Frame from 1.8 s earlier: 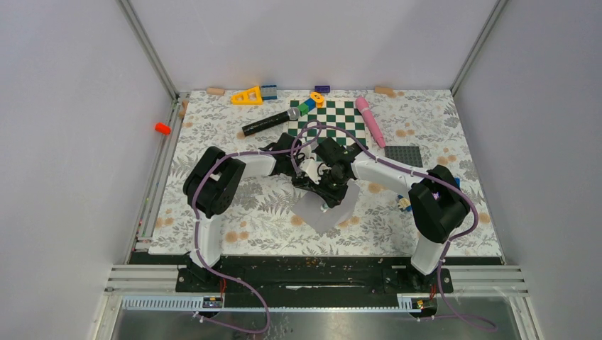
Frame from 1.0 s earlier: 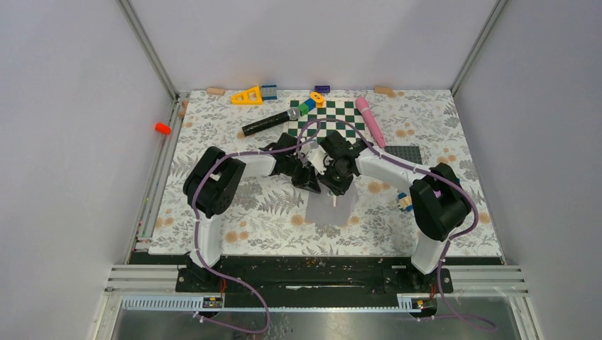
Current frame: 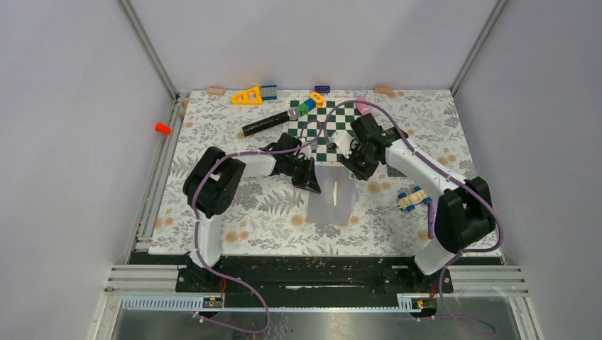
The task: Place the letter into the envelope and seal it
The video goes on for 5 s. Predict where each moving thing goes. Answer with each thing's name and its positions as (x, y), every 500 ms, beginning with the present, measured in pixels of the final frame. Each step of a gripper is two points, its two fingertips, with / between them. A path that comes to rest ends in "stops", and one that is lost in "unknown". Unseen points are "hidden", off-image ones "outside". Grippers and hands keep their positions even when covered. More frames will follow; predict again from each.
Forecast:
robot's right gripper: (359, 178)/(362, 174) (365, 191)/(367, 186) (363, 193)/(364, 188) (363, 195)/(364, 190) (360, 189)/(361, 184) (357, 182)/(357, 177) (359, 184)/(360, 179) (363, 195)/(363, 190) (360, 204)/(359, 199) (355, 213)/(354, 208) (356, 215)/(355, 210)

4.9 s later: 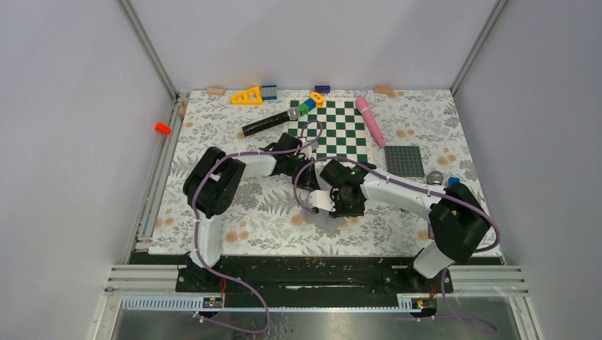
robot's right gripper: (355, 215)/(355, 210) (357, 213)/(357, 207) (361, 202)/(361, 197) (363, 197)/(363, 191) (363, 193)/(363, 188) (361, 202)/(361, 197) (359, 194)/(359, 189) (357, 185)/(358, 180) (358, 203)/(358, 198) (361, 202)/(360, 197) (359, 184)/(359, 178)

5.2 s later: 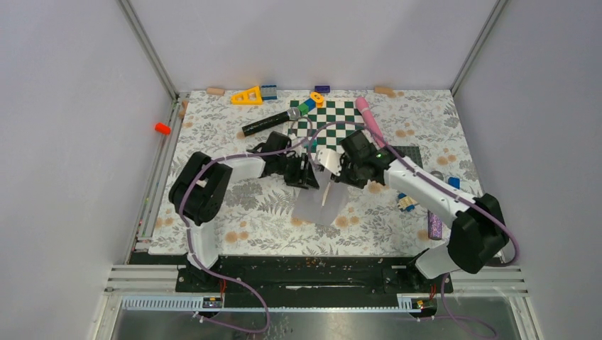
robot's left gripper: (309, 186)/(318, 186) (308, 157)/(315, 163) (326, 183)/(324, 198) (327, 191)/(326, 202) (332, 187)/(332, 198) (332, 191)/(332, 198) (332, 200)/(332, 203) (332, 199)/(332, 206) (332, 199)/(332, 205) (333, 190)/(332, 196) (332, 196)/(332, 199)
robot's right gripper: (352, 182)/(353, 177) (341, 196)/(341, 191) (338, 206)/(337, 202) (337, 205)/(337, 202) (336, 196)/(336, 194) stops

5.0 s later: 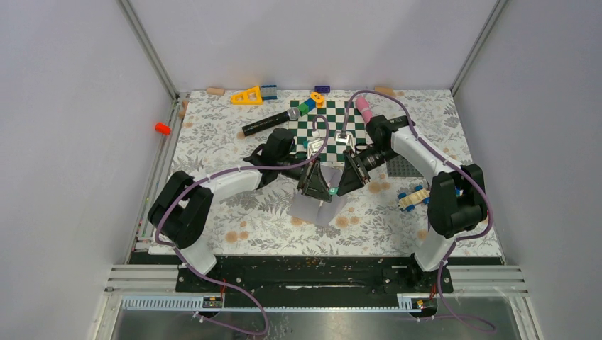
green and white glue stick: (329, 192) (329, 193) (325, 187) (299, 175) hidden hidden hidden hidden hidden hidden hidden
robot's left gripper: (332, 196)/(332, 199) (332, 195)/(332, 198) (332, 196)/(332, 197) (292, 173)/(295, 174) (264, 174)/(268, 175) (263, 174)/(267, 175) (257, 175)/(271, 178) (268, 172)/(287, 180) (277, 186)/(292, 198) (285, 188)/(300, 200) (288, 190)/(302, 203)
robot's right gripper: (337, 194)/(337, 192) (335, 197)/(335, 195) (336, 198)/(336, 194) (347, 179)/(358, 165) (346, 174)/(360, 161) (346, 173)/(360, 161) (350, 176)/(366, 165) (348, 186)/(364, 185) (341, 188)/(357, 192) (340, 184)/(356, 191) (338, 177)/(354, 185)

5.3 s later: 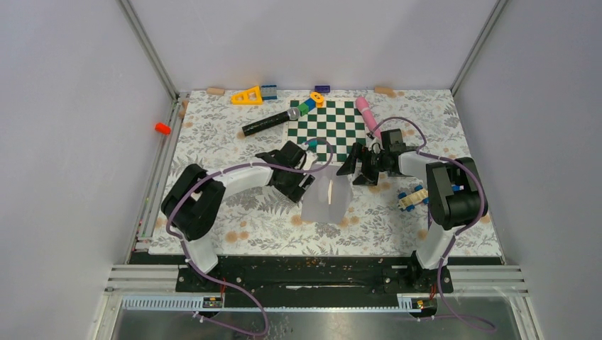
robot's left gripper: (284, 188)/(299, 200) (290, 191)/(305, 201) (296, 187)/(306, 193) (298, 188)/(306, 193) (298, 188)/(307, 194) (299, 188)/(309, 194) (300, 188)/(310, 195) (304, 188)/(315, 194) stops
robot's right gripper: (338, 174)/(353, 182) (337, 172)/(351, 181) (336, 172)/(349, 182) (335, 172)/(349, 182) (335, 173)/(346, 184) (333, 169)/(341, 182) (328, 168)/(333, 180) (328, 177)/(329, 178) (323, 187)/(323, 187) stops

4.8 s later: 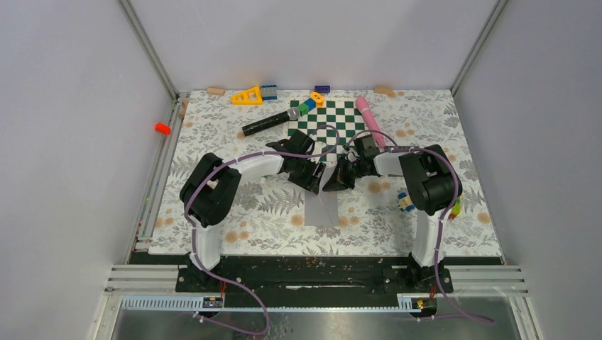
robot's left gripper: (306, 188)/(318, 194) (305, 187)/(321, 195) (315, 193)/(315, 193) (321, 195)/(321, 195) stops

